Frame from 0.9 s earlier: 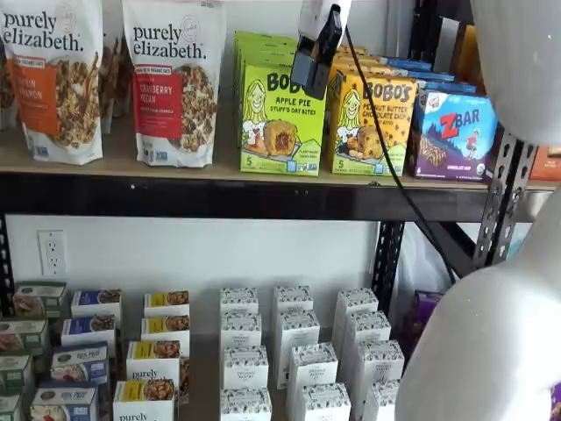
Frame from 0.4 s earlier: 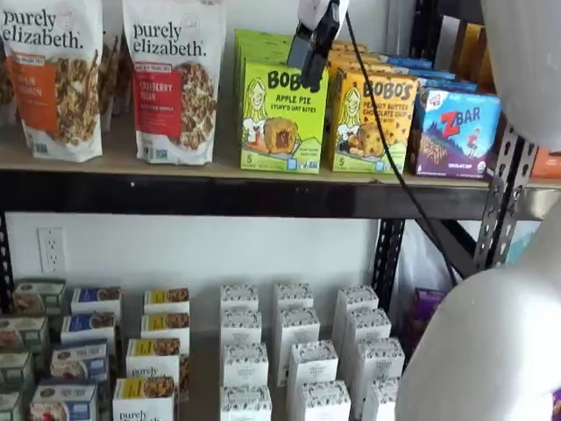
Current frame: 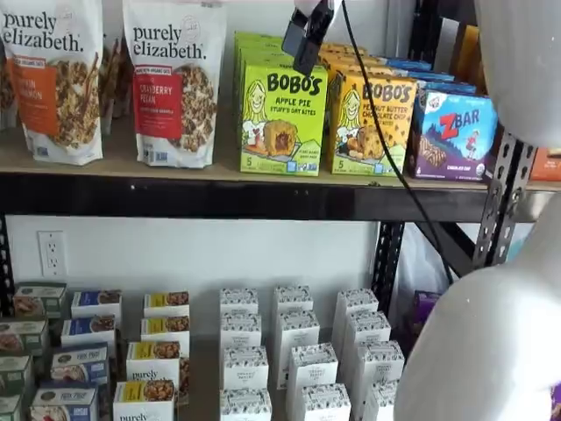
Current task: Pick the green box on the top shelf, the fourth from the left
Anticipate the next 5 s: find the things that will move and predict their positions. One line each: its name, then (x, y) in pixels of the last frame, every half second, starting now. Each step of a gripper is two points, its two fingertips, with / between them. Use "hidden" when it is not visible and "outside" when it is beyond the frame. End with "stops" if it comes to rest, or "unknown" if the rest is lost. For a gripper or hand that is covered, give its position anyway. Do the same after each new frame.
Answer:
robot gripper: (302, 72)/(288, 54) (297, 71)/(286, 52) (304, 75)/(292, 56) (309, 85)/(296, 67) (314, 95)/(300, 77) (310, 103)/(296, 84) (306, 110)/(293, 90) (299, 112)/(287, 93) (297, 112)/(287, 93) (297, 111)/(289, 97) (298, 109)/(294, 103)

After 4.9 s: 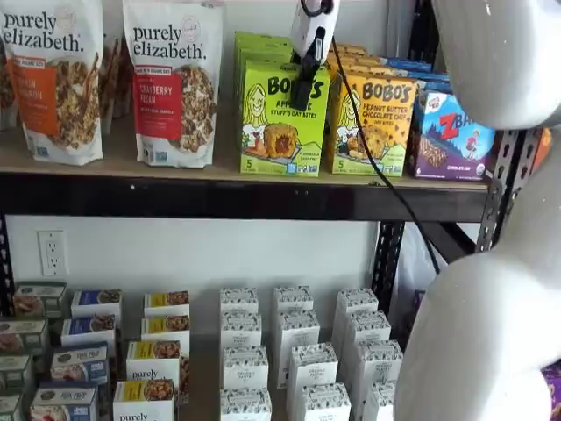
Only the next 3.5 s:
green Bobo's apple pie box: (283, 118) (283, 118) (283, 118) (284, 118) (286, 118) (288, 118) (295, 117) (306, 118)
robot gripper: (298, 109)/(294, 103) (298, 109)/(294, 103) (297, 109)/(293, 103) (296, 110)/(293, 103) (296, 111)/(293, 103) (300, 110)/(296, 103) (305, 108)/(302, 101) (318, 108)/(313, 101)

